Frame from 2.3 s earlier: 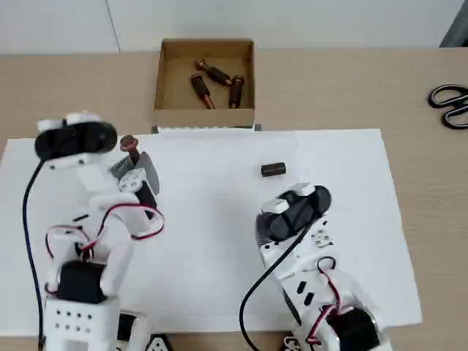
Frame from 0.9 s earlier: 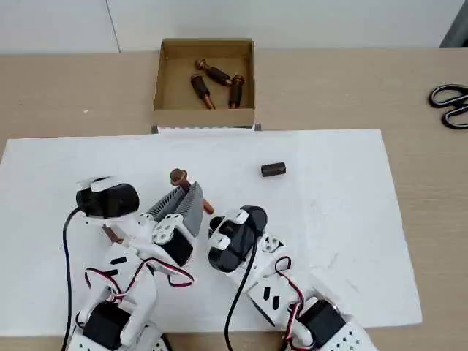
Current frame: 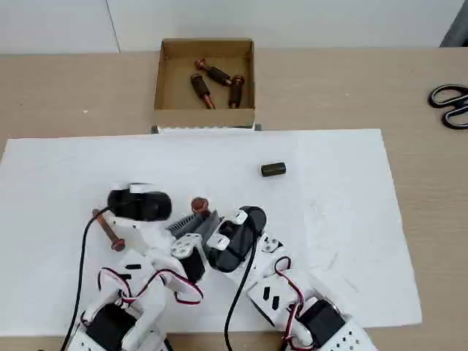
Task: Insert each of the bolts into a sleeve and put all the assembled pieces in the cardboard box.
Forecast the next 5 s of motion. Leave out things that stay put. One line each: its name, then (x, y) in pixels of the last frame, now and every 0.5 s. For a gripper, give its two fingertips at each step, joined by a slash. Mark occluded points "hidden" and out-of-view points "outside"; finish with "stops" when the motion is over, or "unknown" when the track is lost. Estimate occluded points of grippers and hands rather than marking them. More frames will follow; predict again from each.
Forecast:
copper bolt: (212, 221) (218, 229) (220, 229) hidden (237, 230) (261, 217) (276, 212) hidden hidden hidden hidden
left gripper: (203, 213)/(216, 210) (208, 221)/(221, 218) (210, 221)/(223, 219) (198, 204)/(219, 208) (165, 192)/(177, 194) (132, 195)/(140, 195) (134, 201)/(141, 201) stops
right gripper: (215, 234)/(227, 224) (215, 235)/(227, 224) (216, 234)/(227, 224) (216, 235)/(227, 224) (225, 228)/(237, 219) (249, 215)/(263, 207) (259, 186)/(273, 179) (242, 120)/(255, 114) (229, 87)/(241, 81) (228, 88)/(242, 80) (234, 91)/(249, 81)

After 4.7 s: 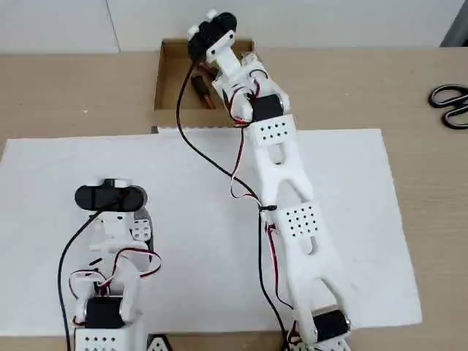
left gripper: (134, 201)/(141, 201) (134, 201)/(141, 201) (134, 201)/(141, 201) (134, 201)/(141, 201) (134, 201)/(141, 201) (134, 201)/(141, 201) (134, 201)/(141, 201) (134, 201)/(141, 201) (134, 201)/(141, 201) (118, 205)/(125, 205) (104, 196)/(111, 196)
right gripper: (230, 90)/(244, 81) (236, 91)/(252, 81) (244, 98)/(259, 86) (259, 146)/(266, 124) (276, 173)/(279, 147) (273, 179)/(274, 154) (271, 178)/(271, 160) (271, 176)/(272, 162) (282, 161)/(287, 148) (327, 172)/(338, 164) (348, 206)/(362, 200)

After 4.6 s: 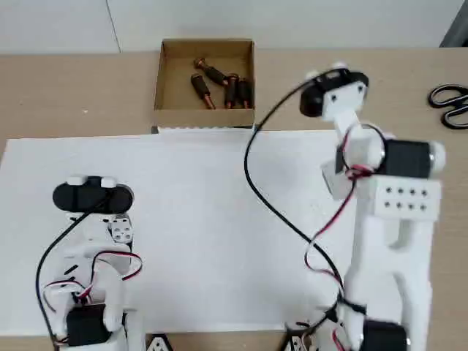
left gripper: (114, 206)/(121, 206) (101, 193)/(109, 194) (91, 186)/(98, 189) (61, 197)/(64, 203) (34, 222)/(37, 227) (39, 224)/(42, 230) (65, 221)/(68, 227) (82, 217)/(84, 223) (85, 210)/(87, 216) (90, 206)/(93, 211) (98, 207)/(104, 209)
right gripper: (337, 176)/(350, 168) (351, 213)/(366, 208) (371, 238)/(386, 235) (382, 241)/(398, 240) (382, 241)/(398, 240) (382, 241)/(398, 240) (380, 243)/(395, 243) (378, 244)/(393, 244) stops

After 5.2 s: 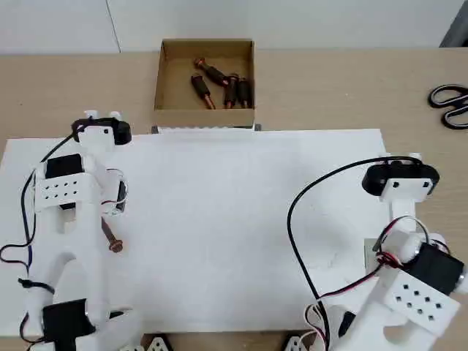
copper bolt: (107, 231) (107, 231) (107, 231) (107, 231) (106, 231) (103, 230) (104, 219) (113, 195) (123, 174) (133, 165) (134, 162)
left gripper: (102, 207)/(108, 208) (98, 223)/(106, 220) (98, 231)/(117, 225) (97, 238)/(129, 228) (97, 242)/(125, 232) (98, 241)/(117, 234) (103, 228)/(112, 222) (115, 202)/(121, 193) (125, 182)/(129, 165) (124, 179)/(138, 147) (116, 173)/(133, 160)

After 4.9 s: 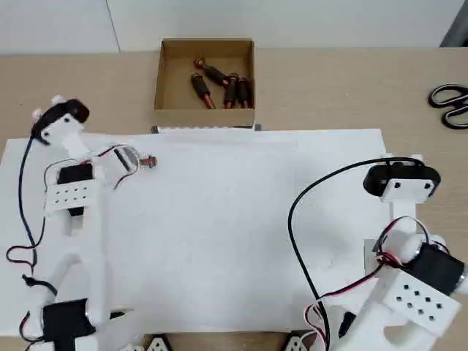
copper bolt: (134, 162) (134, 162) (134, 162) (134, 162) (134, 162) (135, 162) (139, 160) (141, 146) (139, 125) (137, 125) (149, 144)
left gripper: (121, 175)/(138, 156) (98, 162)/(111, 175) (97, 148)/(103, 167) (109, 134)/(116, 155) (127, 147)/(133, 169) (138, 153)/(142, 170) (145, 153)/(147, 166) (146, 139)/(148, 151) (142, 119)/(147, 129) (139, 117)/(148, 124) (144, 131)/(157, 131)
right gripper: (377, 245)/(392, 245) (377, 245)/(392, 245) (377, 245)/(392, 245) (377, 245)/(392, 245) (377, 245)/(392, 245) (377, 245)/(392, 245) (377, 245)/(392, 245) (375, 244)/(390, 244) (364, 239)/(379, 238) (344, 228)/(359, 226) (317, 192)/(333, 188)

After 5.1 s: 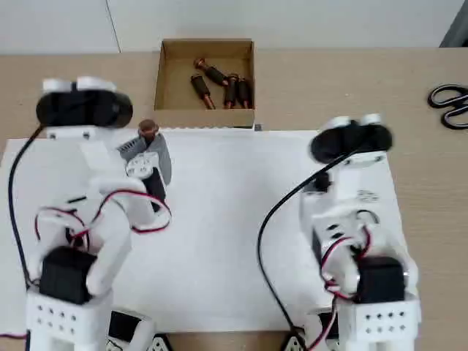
copper bolt: (152, 148) (164, 177) (190, 186) (198, 188) (195, 185) (192, 181) (205, 202) (215, 215) (220, 216) stops
left gripper: (146, 135)/(159, 132) (150, 166)/(163, 159) (177, 176)/(191, 171) (186, 178)/(200, 173) (183, 175)/(198, 170) (180, 172)/(195, 167) (192, 191)/(207, 187) (201, 202)/(215, 201) (201, 194)/(217, 202) (183, 176)/(198, 188) (169, 173)/(175, 174)
right gripper: (312, 184)/(328, 179) (227, 222)/(240, 212) (219, 223)/(231, 213) (215, 224)/(227, 213) (214, 223)/(226, 213) (213, 223)/(225, 213) (211, 223)/(223, 212) (210, 220)/(223, 210) (211, 217)/(224, 206) (212, 213)/(225, 203) (214, 212)/(226, 202)

